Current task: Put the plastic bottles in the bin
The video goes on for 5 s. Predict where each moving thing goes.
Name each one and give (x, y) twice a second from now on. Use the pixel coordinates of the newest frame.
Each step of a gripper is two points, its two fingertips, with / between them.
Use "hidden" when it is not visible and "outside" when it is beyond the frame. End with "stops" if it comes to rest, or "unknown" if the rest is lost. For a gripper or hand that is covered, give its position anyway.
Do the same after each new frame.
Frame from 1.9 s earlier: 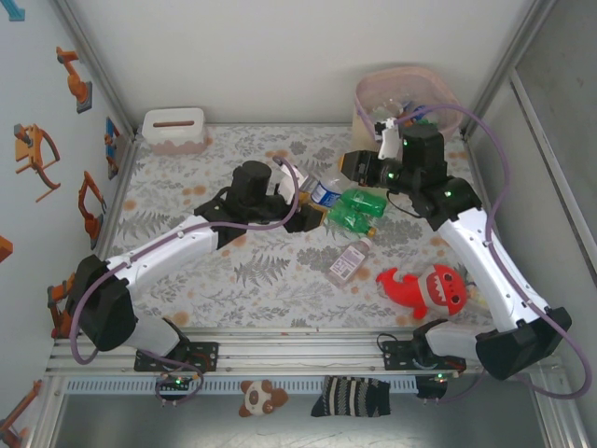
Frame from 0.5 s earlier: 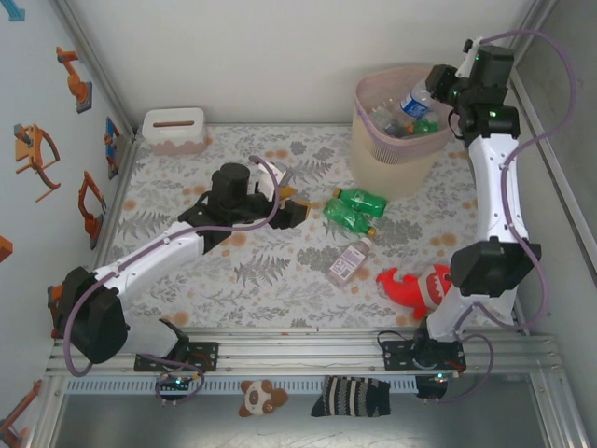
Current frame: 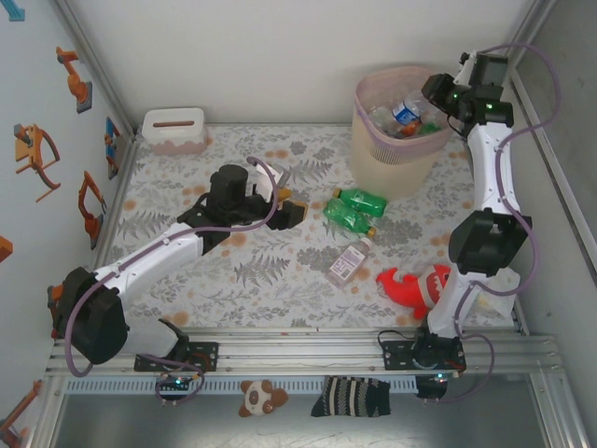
clear bottle with blue label: (409, 109) (409, 117) (405, 115) (401, 114) stops
robot's left gripper: (292, 195)/(307, 209) (290, 195)/(305, 209) (290, 195)/(305, 209) (290, 196)/(305, 209) (287, 195)/(302, 208) (286, 196)/(301, 208) (286, 196)/(301, 209) (284, 198)/(299, 210) (300, 205)/(314, 216) (323, 230)/(347, 250) (337, 247)/(360, 269)
robot's right gripper: (425, 85)/(431, 90) (430, 84)/(444, 95) (425, 94)/(431, 98) (420, 106)/(425, 109) (419, 98)/(424, 102) (410, 80)/(416, 83) (398, 96)/(402, 100) (406, 90)/(411, 93) (416, 107)/(423, 111) (421, 138)/(429, 141) (424, 141)/(431, 144)

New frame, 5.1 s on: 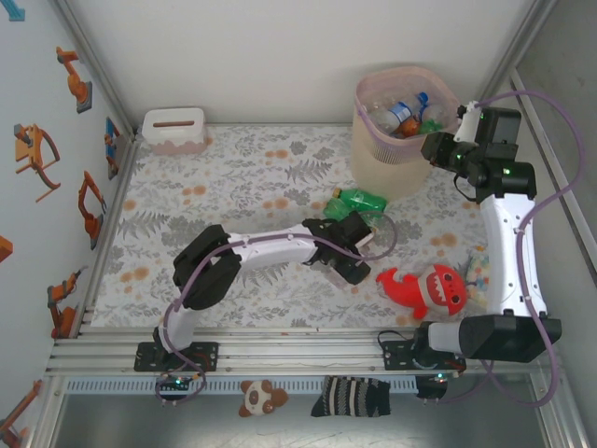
pinkish clear bottle with white cap: (349, 262) (351, 261) (340, 245) (329, 199) (333, 189) (334, 189) (332, 186) (337, 171) (373, 119) (402, 96) (407, 92)
robot's left gripper: (338, 251)/(360, 274) (337, 265)/(351, 282) (319, 253)/(335, 267) (314, 212)/(330, 225) (328, 201)/(337, 221) (329, 204)/(336, 225) (325, 195)/(334, 216) (318, 186)/(333, 213) (298, 185)/(317, 213) (293, 185)/(313, 212) (291, 183)/(312, 207)
robot's right gripper: (424, 141)/(431, 145) (424, 142)/(432, 145) (422, 145)/(430, 148) (408, 144)/(420, 146) (365, 148)/(372, 142) (338, 162)/(344, 154) (337, 163)/(344, 156) (340, 153)/(347, 149) (368, 93)/(382, 89) (401, 62)/(416, 60) (395, 54)/(409, 46)

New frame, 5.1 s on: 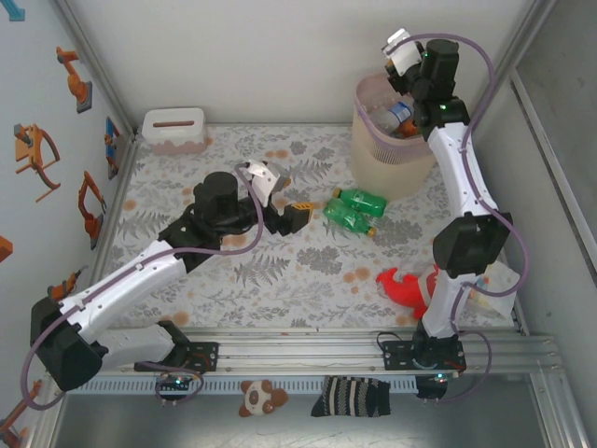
clear bottle with blue label: (398, 113) (397, 117) (394, 126) (396, 124) (398, 124) (402, 125) stops
pinkish clear bottle with white cap: (408, 92) (410, 97) (409, 102) (409, 101) (410, 102) (412, 105) stops
robot's left gripper: (291, 183)/(312, 206) (293, 184)/(313, 205) (294, 184)/(313, 205) (294, 183)/(313, 204) (294, 185)/(313, 206) (294, 186)/(313, 206) (294, 184)/(313, 204) (277, 185)/(301, 196) (241, 193)/(267, 192) (232, 200)/(258, 196) (233, 202)/(259, 198)
robot's right gripper: (392, 59)/(404, 49) (386, 82)/(393, 69) (379, 100)/(392, 78) (393, 70)/(410, 60) (395, 79)/(410, 80) (404, 95)/(417, 96) (408, 91)/(422, 92) (370, 123)/(383, 122) (329, 172)/(341, 166) (338, 222)/(356, 209) (347, 240)/(365, 227)

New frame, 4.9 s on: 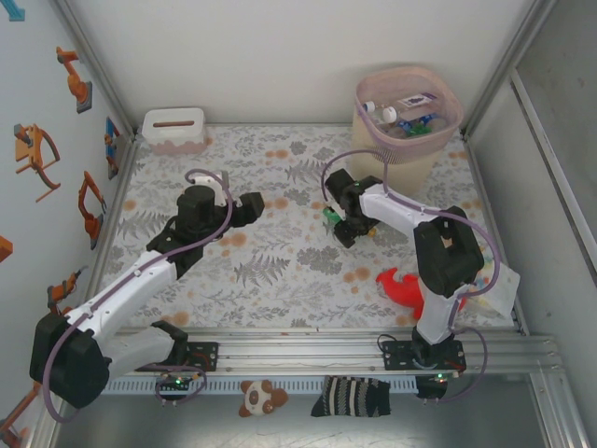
green bottle with yellow cap: (348, 217) (347, 217) (345, 217) (344, 211) (338, 181) (384, 102) (401, 88) (384, 108) (375, 113) stops
robot's right gripper: (346, 240)/(364, 226) (354, 239)/(372, 227) (353, 244)/(366, 236) (353, 243)/(361, 238) (344, 212)/(353, 208) (372, 140)/(382, 138) (392, 128)/(401, 127) (384, 129)/(398, 128) (387, 119)/(401, 119) (380, 96)/(386, 97) (370, 111)/(374, 112)

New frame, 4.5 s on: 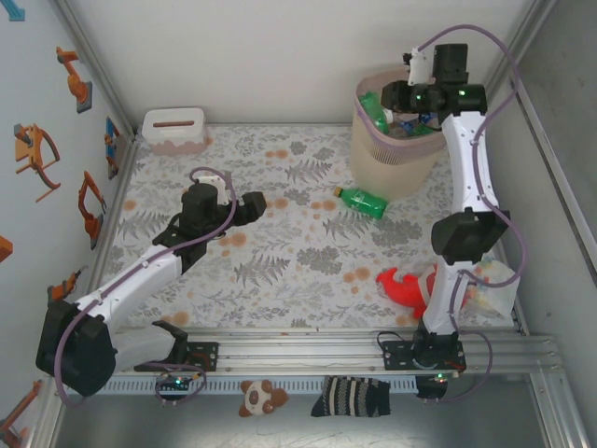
green bottle with yellow cap: (362, 202) (362, 202) (362, 202) (362, 202) (362, 202) (362, 202) (362, 202) (362, 202) (362, 202) (362, 202) (356, 183)
robot's left gripper: (238, 203)/(262, 198) (236, 202)/(260, 197) (236, 203)/(259, 198) (234, 203)/(257, 198) (233, 203)/(257, 198) (233, 204)/(256, 198) (228, 202)/(253, 197) (224, 206)/(251, 199) stops
robot's right gripper: (379, 96)/(385, 97) (370, 111)/(374, 112) (387, 91)/(393, 92) (417, 86)/(423, 88) (417, 90)/(423, 91) (377, 96)/(384, 96) (325, 145)/(334, 138) (321, 180)/(330, 169) (325, 199)/(334, 184) (333, 199)/(339, 190) (332, 197)/(337, 190)

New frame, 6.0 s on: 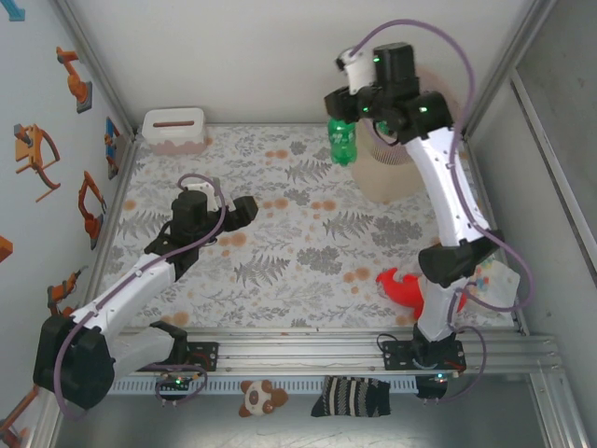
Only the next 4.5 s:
green bottle with yellow cap: (342, 136) (387, 100) (402, 112) (409, 121) stops
robot's left gripper: (227, 210)/(253, 202) (229, 210)/(254, 202) (228, 210)/(254, 202) (228, 209)/(254, 202) (228, 209)/(254, 202) (213, 206)/(243, 201) (175, 209)/(209, 204) (164, 224)/(197, 222) (170, 213)/(200, 211) (175, 210)/(205, 210)
robot's right gripper: (325, 100)/(334, 96) (405, 47)/(415, 48) (420, 79)/(427, 83) (423, 92)/(430, 101) (438, 88)/(450, 99) (434, 118)/(465, 133) (425, 191)/(456, 203) (403, 213)/(434, 220) (400, 207)/(431, 210) (400, 208)/(432, 211)

